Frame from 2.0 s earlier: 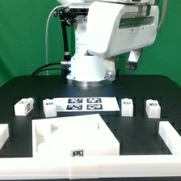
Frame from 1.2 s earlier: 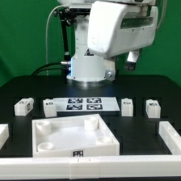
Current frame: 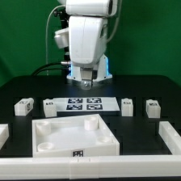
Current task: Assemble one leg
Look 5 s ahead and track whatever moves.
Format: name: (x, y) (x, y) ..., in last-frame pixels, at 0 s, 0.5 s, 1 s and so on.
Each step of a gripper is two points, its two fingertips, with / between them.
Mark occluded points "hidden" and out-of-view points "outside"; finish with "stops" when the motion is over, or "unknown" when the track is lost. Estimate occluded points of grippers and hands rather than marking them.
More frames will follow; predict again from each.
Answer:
white square tabletop: (74, 138) (74, 138) (74, 138) (74, 138) (74, 138) (74, 138) (74, 136) (76, 136) (89, 137) (107, 138) (119, 141)
gripper: (87, 87)/(90, 80) (78, 99)/(74, 90) (75, 102)/(71, 92) (72, 115)/(67, 103) (73, 128)/(68, 114) (72, 125)/(69, 116) (70, 121)/(70, 120) (71, 121)/(71, 120) (91, 121)/(91, 120) (112, 122)/(111, 120) (120, 126)/(119, 124)

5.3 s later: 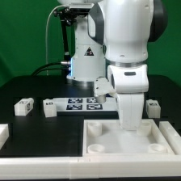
gripper: (124, 126)/(124, 124) (127, 126)/(126, 124) (128, 131)/(125, 119) (129, 133)/(124, 118) (128, 126)/(124, 112) (125, 108)/(124, 97) (117, 108)/(129, 99) (118, 104)/(141, 100) (136, 101)/(160, 98) (141, 100)/(164, 97) (138, 95)/(161, 93)

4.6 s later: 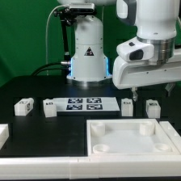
white table leg with tags: (153, 108) (153, 108) (153, 108) (153, 108) (154, 108) (155, 108) (152, 90) (151, 81) (145, 78) (138, 77) (135, 77)
gripper: (139, 100)/(163, 96) (140, 95)/(163, 92) (144, 98)/(167, 96) (144, 107)/(166, 106) (145, 109)/(167, 107) (151, 109)/(161, 108) (148, 90)/(158, 89) (147, 79)/(157, 78) (150, 83)/(160, 82) (134, 75)/(144, 74) (128, 74)/(139, 73)

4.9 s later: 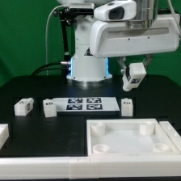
white table leg with tags: (134, 76) (140, 78) (161, 81) (165, 89) (168, 97) (168, 104) (166, 113) (166, 119) (166, 123) (167, 126) (167, 127)
gripper: (128, 74)/(140, 73) (134, 75)/(146, 73) (155, 79)/(167, 77) (155, 80)/(167, 78) (159, 90)/(172, 88) (161, 101)/(174, 99) (157, 105)/(171, 103) (156, 115)/(170, 113) (160, 117)/(174, 115) (159, 122)/(172, 120) (158, 122)/(172, 120)

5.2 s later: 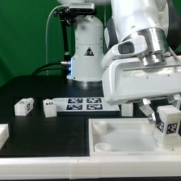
gripper: (158, 122)/(172, 120) (151, 125)/(178, 120) (150, 125)/(179, 120) (149, 123)/(179, 117) (154, 116)/outside (155, 118)/outside (152, 122)/outside (159, 120)/(173, 116) (158, 120)/(173, 117) (156, 119)/(173, 120) (165, 118)/(176, 123)

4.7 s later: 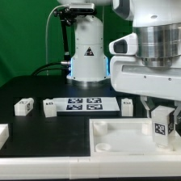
white table leg with tags: (163, 128) (166, 128) (168, 128) (169, 128) (169, 128) (168, 128) (168, 128) (168, 128) (168, 129) (168, 129) (169, 129)
gripper: (156, 118)/(172, 121) (166, 118)/(176, 123) (160, 116)/outside (156, 121)/outside (154, 128)/outside (161, 126)/(179, 123) (161, 126)/(176, 124) (160, 124)/(177, 126) (166, 123)/(177, 129) (161, 121)/outside (158, 122)/outside

